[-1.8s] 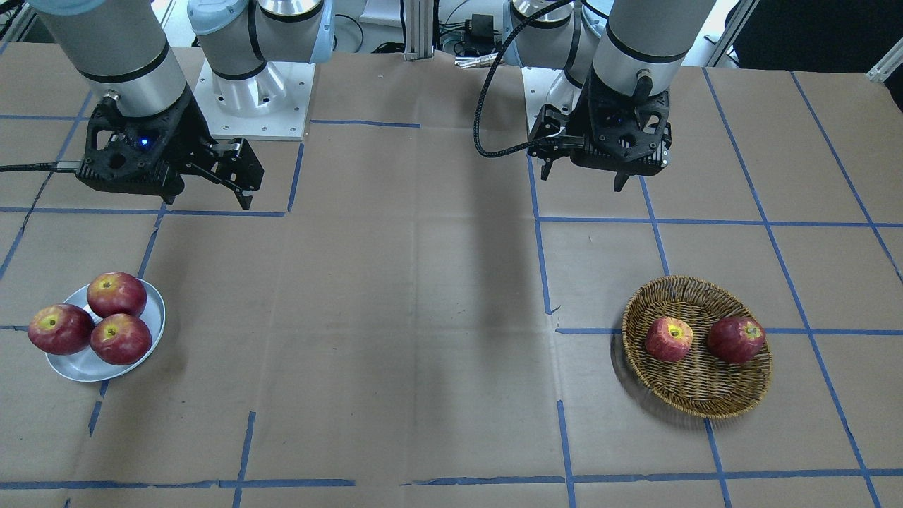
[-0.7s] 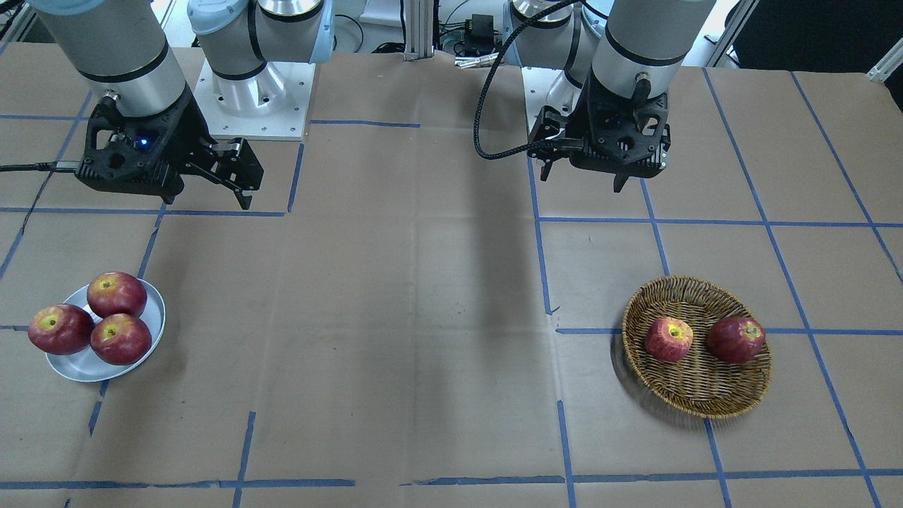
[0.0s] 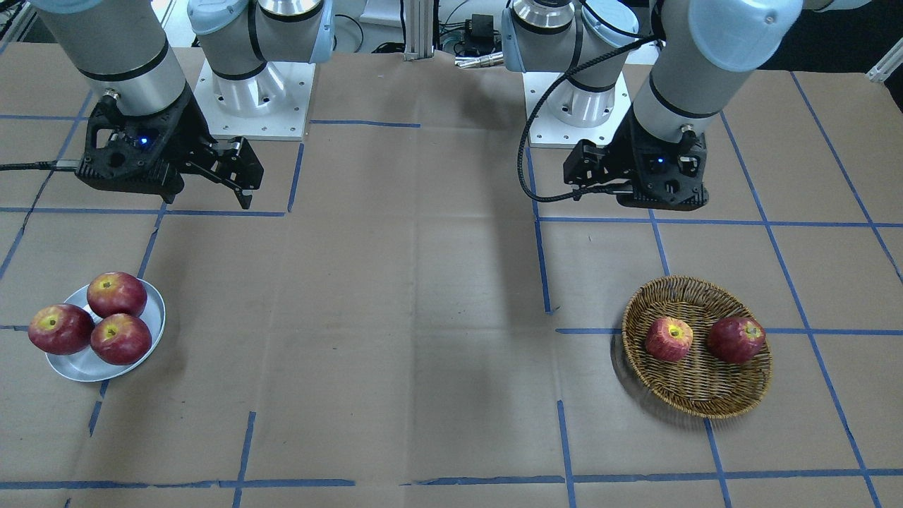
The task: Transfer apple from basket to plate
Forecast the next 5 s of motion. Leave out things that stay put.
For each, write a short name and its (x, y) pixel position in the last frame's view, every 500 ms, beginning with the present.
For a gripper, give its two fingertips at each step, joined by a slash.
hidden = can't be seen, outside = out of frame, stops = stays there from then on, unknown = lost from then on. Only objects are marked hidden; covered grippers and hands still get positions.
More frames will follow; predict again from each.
red-yellow apple: (669, 339) (669, 339) (669, 339) (669, 339) (669, 339) (669, 339) (669, 339) (629, 335) (584, 331) (541, 331) (480, 334)
robot's left gripper: (638, 198)/(576, 192) (685, 242)/(626, 229) (700, 289)/(646, 272) (700, 320)/(647, 302) (697, 342)/(646, 322) (688, 348)/(641, 328) (680, 348)/(649, 335) (681, 339)/(650, 330) (597, 332)/(565, 326) (478, 338)/(447, 334) (423, 343)/(393, 338)

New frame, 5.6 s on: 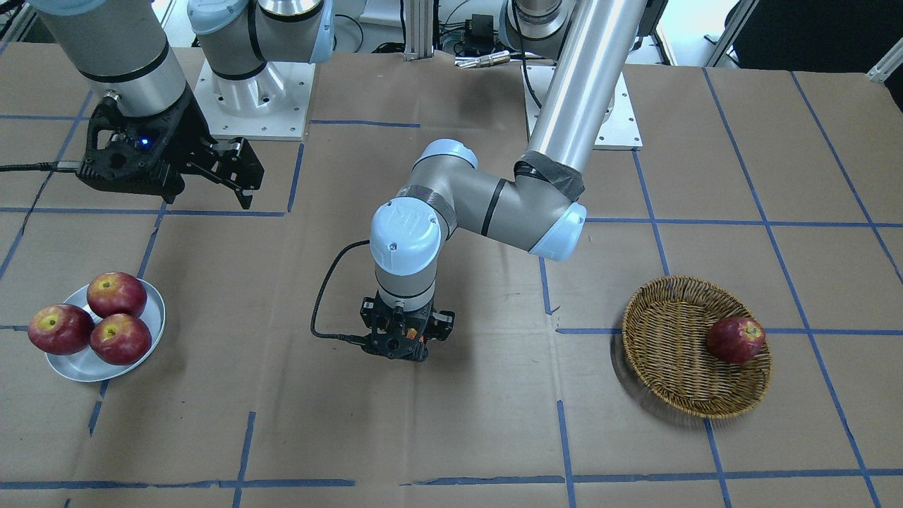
robot's left gripper: (423, 341)/(394, 336) (426, 344)/(395, 338) (438, 340)/(385, 331) (493, 275)/(431, 265) (561, 165)/(494, 155) (581, 150)/(515, 138) (600, 157)/(534, 146) (604, 158)/(537, 145) (604, 157)/(538, 144) (610, 155)/(545, 143) (611, 155)/(546, 143)
robot's right gripper: (247, 204)/(178, 199) (247, 204)/(178, 199) (247, 205)/(178, 200) (247, 205)/(178, 200) (251, 209)/(181, 204) (323, 238)/(255, 233) (405, 280)/(341, 274) (432, 314)/(375, 308) (435, 332)/(382, 327) (432, 342)/(383, 338) (424, 346)/(391, 343)

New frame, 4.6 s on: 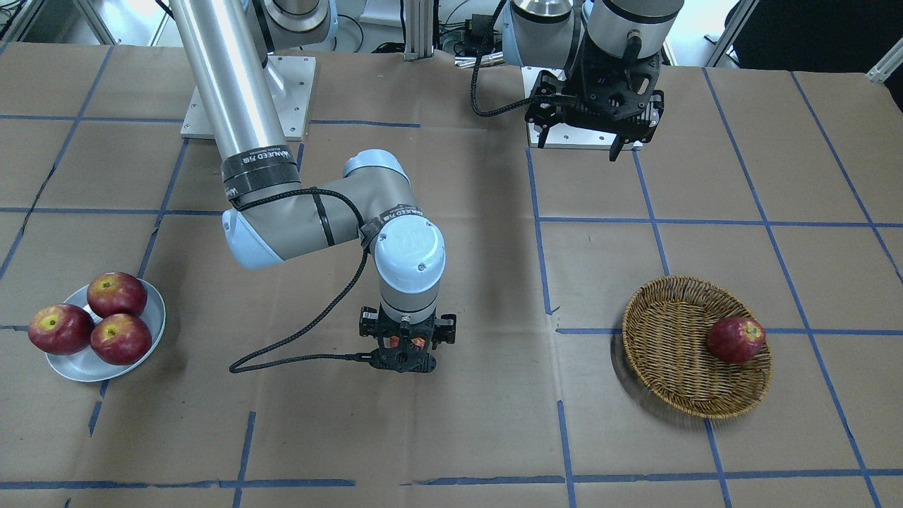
red-yellow apple: (409, 339) (408, 339) (301, 328) (179, 317) (71, 306) stops
robot's right gripper: (432, 343)/(384, 339) (422, 347)/(392, 345) (363, 339)/(330, 336) (194, 327)/(156, 328) (100, 309)/(62, 315) (92, 311)/(56, 317) (95, 312)/(60, 318) (103, 307)/(42, 318) (90, 298)/(19, 309) (128, 267)/(52, 274) (220, 219)/(149, 217)

